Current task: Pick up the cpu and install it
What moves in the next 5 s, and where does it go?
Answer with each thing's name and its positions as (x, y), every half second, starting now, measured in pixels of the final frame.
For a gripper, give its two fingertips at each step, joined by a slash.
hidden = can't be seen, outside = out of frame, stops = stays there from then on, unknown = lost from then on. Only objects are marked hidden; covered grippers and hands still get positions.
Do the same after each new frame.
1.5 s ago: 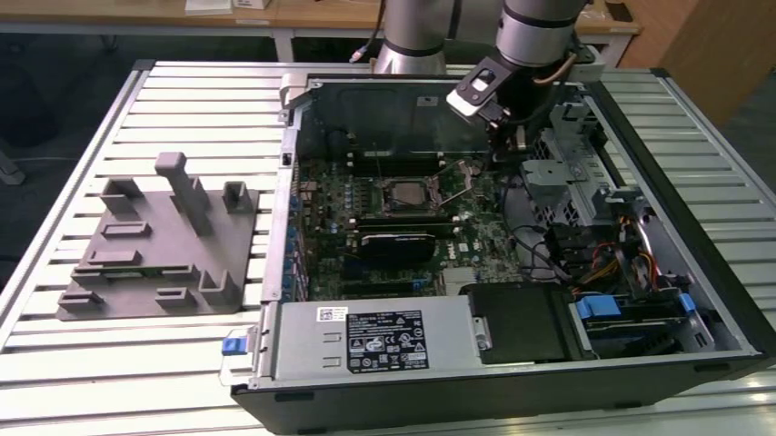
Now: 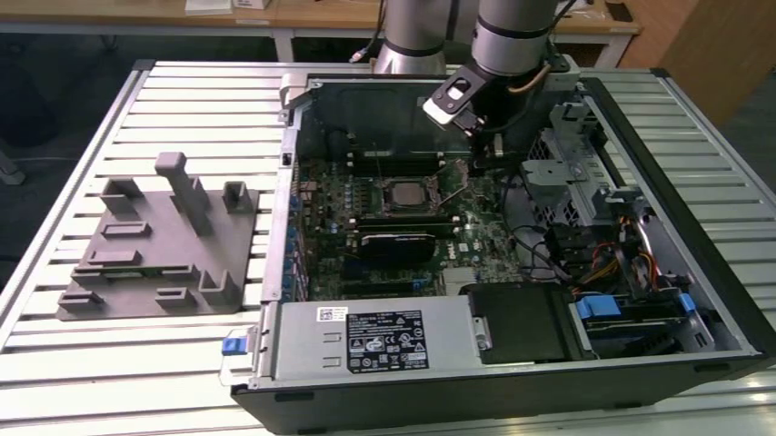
metal CPU socket load plate: (451, 182) (445, 180) (440, 179) (435, 178) (432, 178) (430, 178) (428, 178) (425, 179) (422, 179) stops
gripper: (473, 183)/(473, 183) (464, 184)/(464, 183) (453, 184)/(453, 184) (446, 185)/(446, 184) (442, 185)/(442, 185) (439, 186)/(439, 185) (437, 187)/(436, 187) (434, 188)/(434, 188) (430, 188)/(430, 188) (422, 189)/(422, 189) (418, 191)/(418, 191)

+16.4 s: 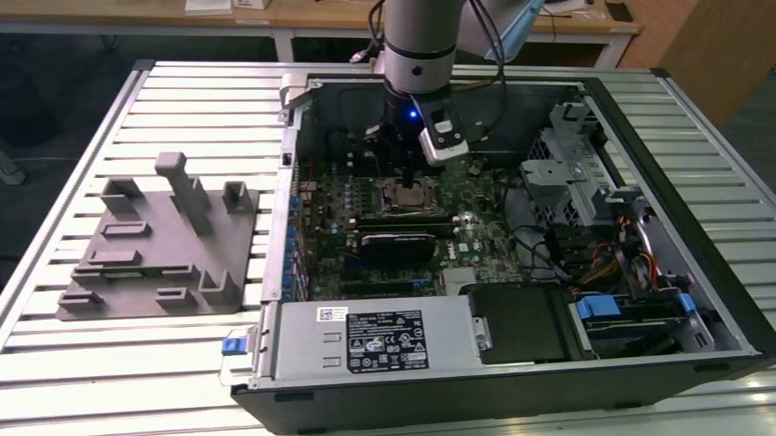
gripper: (408, 193)/(408, 193) (408, 194)/(407, 194) (407, 195)/(407, 195) (406, 195)/(406, 195) (402, 197)/(402, 197) (400, 200)/(400, 200) (397, 201)/(396, 201) stops

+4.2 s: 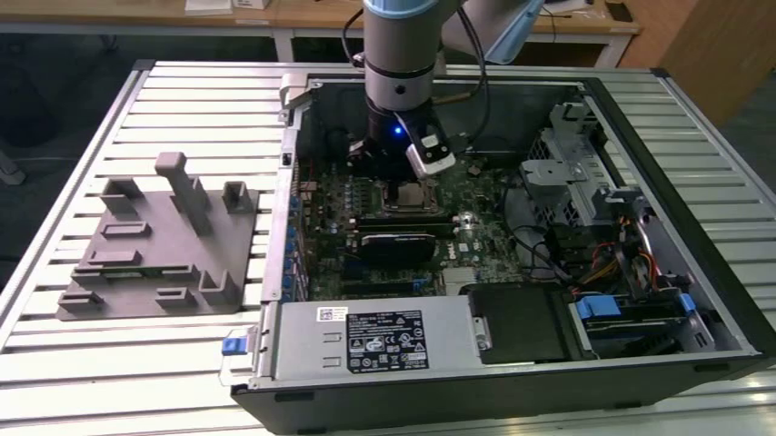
gripper: (394, 204)/(394, 204) (393, 205)/(393, 205) (393, 205)/(393, 205) (393, 205)/(393, 205) (393, 204)/(393, 204) (394, 200)/(393, 200) (394, 196)/(394, 196) (394, 195)/(394, 195) (400, 195)/(400, 195) (412, 195)/(411, 195) (414, 194)/(413, 194)

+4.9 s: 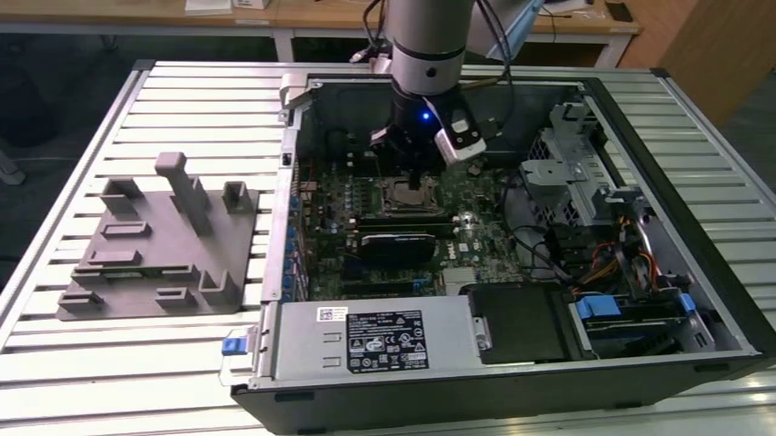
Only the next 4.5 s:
gripper: (414, 194)/(413, 194) (414, 190)/(414, 190) (414, 188)/(414, 188) (414, 188)/(414, 188) (413, 188)/(412, 188) (410, 188)/(410, 188) (408, 188)/(408, 188) (405, 188)/(404, 188) (401, 188)/(400, 188) (395, 189)/(395, 189)

